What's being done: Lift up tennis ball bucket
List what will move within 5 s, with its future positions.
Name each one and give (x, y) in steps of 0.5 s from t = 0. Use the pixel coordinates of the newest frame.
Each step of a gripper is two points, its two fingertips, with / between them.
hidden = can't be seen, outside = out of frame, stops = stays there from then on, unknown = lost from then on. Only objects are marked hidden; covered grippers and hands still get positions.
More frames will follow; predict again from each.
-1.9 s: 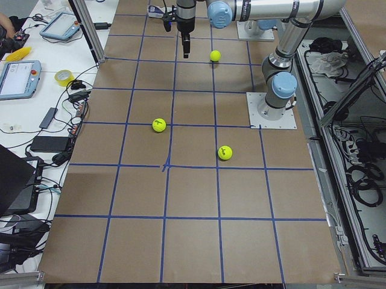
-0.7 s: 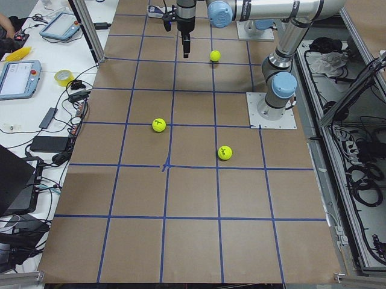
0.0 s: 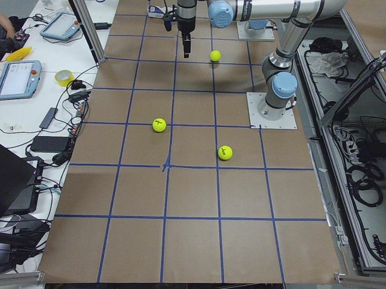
tennis ball can: (162, 13) (162, 13) (162, 13) (162, 13) (161, 12) (161, 14) (160, 23) (160, 31) (162, 40) (166, 48) (170, 58)
robot's right gripper: (149, 1)/outside (146, 10)/(150, 3) (148, 16)/(151, 9) (149, 19)/(151, 11) (150, 19)/(150, 12) (147, 14)/(147, 8) (144, 20)/(141, 14) (156, 37)/(146, 33) (169, 54)/(157, 52) (173, 63)/(161, 62) (176, 69)/(163, 68)

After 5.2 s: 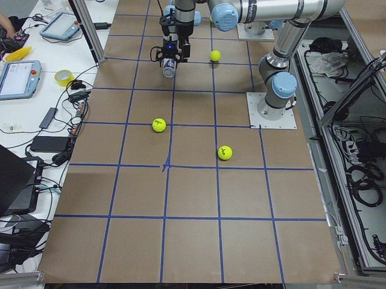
tennis ball can: (171, 62) (171, 62) (172, 62) (172, 62) (172, 62) (172, 62) (171, 60) (168, 58) (158, 54) (148, 51) (147, 54)
robot's left gripper: (185, 63)/(181, 50) (183, 68)/(179, 55) (174, 66)/(171, 51) (168, 65)/(166, 49) (167, 69)/(165, 53) (170, 72)/(167, 57) (171, 72)/(168, 58) (170, 64)/(168, 58) (153, 46)/(152, 45) (143, 44)/(143, 43) (146, 48)/(146, 47)
robot's right gripper: (175, 69)/(161, 67) (166, 49)/(151, 45) (157, 14)/(146, 8) outside outside outside outside outside outside outside outside

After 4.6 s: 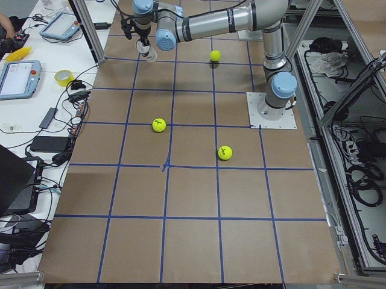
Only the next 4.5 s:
tennis ball can: (147, 51) (147, 55) (148, 59) (149, 61) (151, 60) (152, 60) stops
robot's left gripper: (144, 45)/(144, 44) (146, 47)/(146, 47) (148, 49)/(148, 49) (149, 50)/(150, 49) (152, 50)/(152, 49) (151, 50)/(153, 45) (151, 43)/(155, 33) (155, 36)/(158, 26) (164, 53)/(163, 41) (173, 57)/(172, 45)

